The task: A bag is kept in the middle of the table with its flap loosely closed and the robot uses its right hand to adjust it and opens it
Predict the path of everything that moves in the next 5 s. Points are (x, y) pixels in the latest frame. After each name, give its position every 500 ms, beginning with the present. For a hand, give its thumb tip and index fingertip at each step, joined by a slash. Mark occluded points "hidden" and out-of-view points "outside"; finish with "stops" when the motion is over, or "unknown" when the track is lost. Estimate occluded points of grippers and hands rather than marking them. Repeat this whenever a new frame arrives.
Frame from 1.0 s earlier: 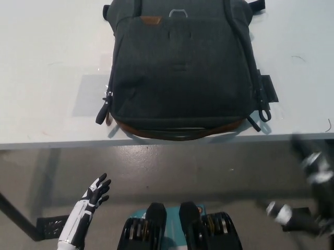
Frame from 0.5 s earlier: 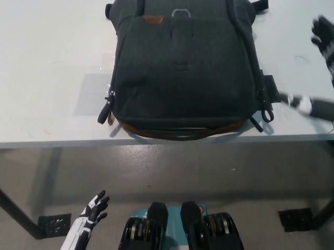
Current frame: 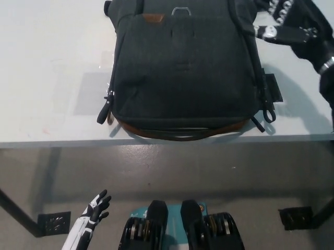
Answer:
dark grey backpack with flap: (183, 64) (183, 64) (183, 64) (183, 64) (182, 64) (180, 64) (179, 64) (180, 65) (176, 65) (179, 66) (181, 74)
left robot hand: (110, 197)/(105, 191) (111, 196)/(107, 190) (112, 196)/(108, 190) (113, 196)/(108, 190) (113, 195)/(109, 189) (112, 194)/(108, 187) (113, 192)/(109, 185) (114, 190)/(110, 183) (114, 187)/(110, 181) (114, 182)/(109, 176) (114, 178)/(110, 172)
right robot hand: (242, 30)/(253, 2) (211, 35)/(210, 26) (206, 56)/(204, 44) (244, 37)/(242, 21) (259, 27)/(256, 11) (233, 47)/(234, 30) (225, 54)/(235, 38) (217, 76)/(220, 26) (188, 84)/(194, 51) (197, 78)/(206, 57) (212, 115)/(220, 94)

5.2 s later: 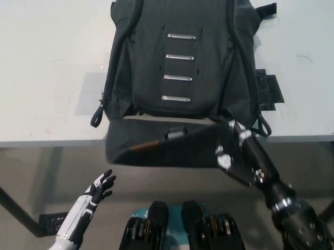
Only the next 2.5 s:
dark grey backpack with flap: (181, 79) (178, 102) stops
left robot hand: (114, 177)/(111, 170) (114, 178)/(111, 171) (113, 175)/(110, 168) (110, 172)/(106, 165) (109, 171)/(106, 164) (107, 169)/(104, 163)
right robot hand: (217, 142)/(223, 119) (203, 227)/(207, 174) (222, 234)/(231, 177) (250, 213)/(278, 161) (235, 216)/(264, 165) (220, 223)/(246, 171)

